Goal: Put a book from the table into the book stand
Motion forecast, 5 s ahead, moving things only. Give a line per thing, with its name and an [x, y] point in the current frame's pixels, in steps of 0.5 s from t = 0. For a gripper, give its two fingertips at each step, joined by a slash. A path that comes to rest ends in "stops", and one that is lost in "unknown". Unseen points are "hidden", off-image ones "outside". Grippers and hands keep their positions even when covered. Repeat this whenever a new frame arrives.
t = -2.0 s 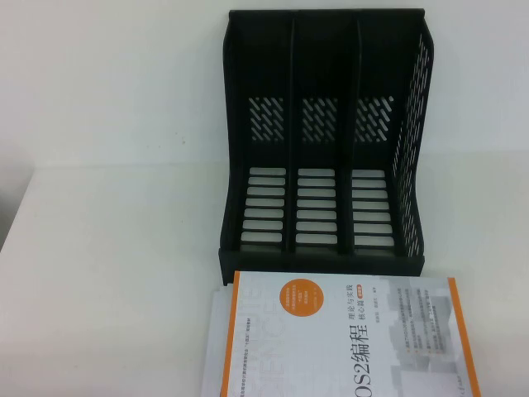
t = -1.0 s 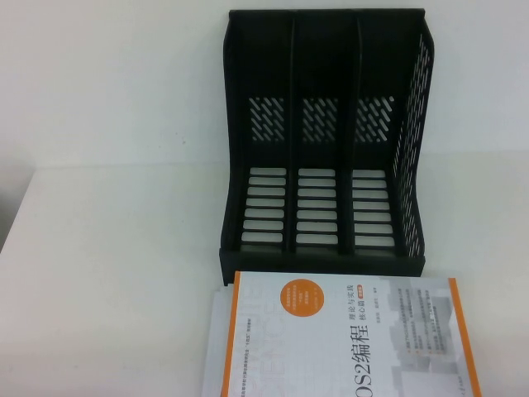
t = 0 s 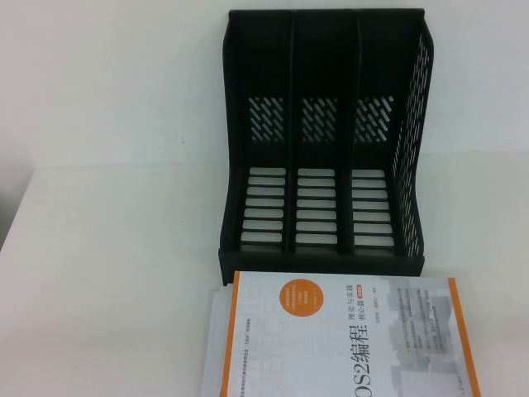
white and orange book: [347, 352] [347, 352] [347, 352] [347, 352] [347, 352] [347, 352] [309, 350] [281, 349] [272, 348] [269, 348] [260, 348]
robot's left gripper: outside outside outside outside [106, 333]/[106, 333] [153, 323]/[153, 323] [145, 309]/[145, 309] [118, 296]/[118, 296] [113, 308]/[118, 296] [163, 364]/[179, 329] [169, 361]/[183, 323]
robot's right gripper: outside outside outside outside outside [483, 363]/[483, 363] [439, 348]/[440, 348] [396, 346]/[396, 346] [395, 345]/[395, 345] [392, 345]/[392, 345] [382, 344]/[382, 344]

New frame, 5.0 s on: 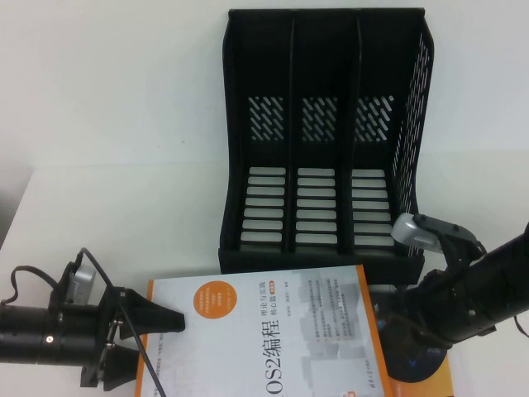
white and orange book: [260, 348] [258, 348] [222, 327] [196, 229] [173, 111] [183, 84] [215, 117] [228, 132] [228, 136] [237, 137] [238, 137]
robot's left gripper: [169, 361]/[183, 323] [175, 346]/[178, 339] [148, 303]/[151, 297] [79, 156]/[85, 151] outside [153, 19]/[161, 13] [184, 61]/[192, 56] [198, 69]/[206, 64] [190, 58]/[199, 53] [201, 77]/[233, 64] outside
robot's right gripper: [382, 344]/[382, 344] [381, 333]/[381, 333] [417, 310]/[417, 310] [429, 313]/[429, 313] [434, 318]/[434, 318] [435, 323]/[436, 323] [437, 323]/[437, 323] [438, 323]/[438, 323] [437, 316]/[438, 316] [473, 311]/[473, 311] outside

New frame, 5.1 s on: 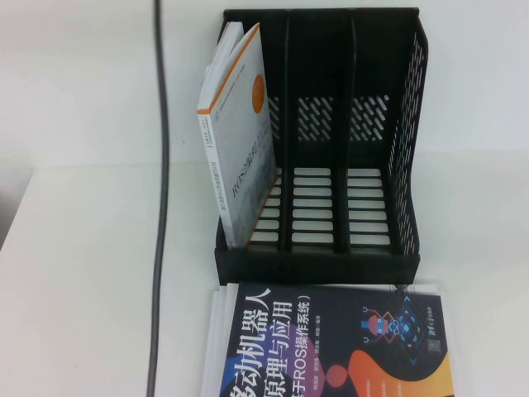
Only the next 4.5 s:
robot's left gripper: outside [90, 104]/[90, 104] [75, 194]/[76, 194] [76, 196]/[77, 196] [5, 265]/[6, 265] outside outside stops

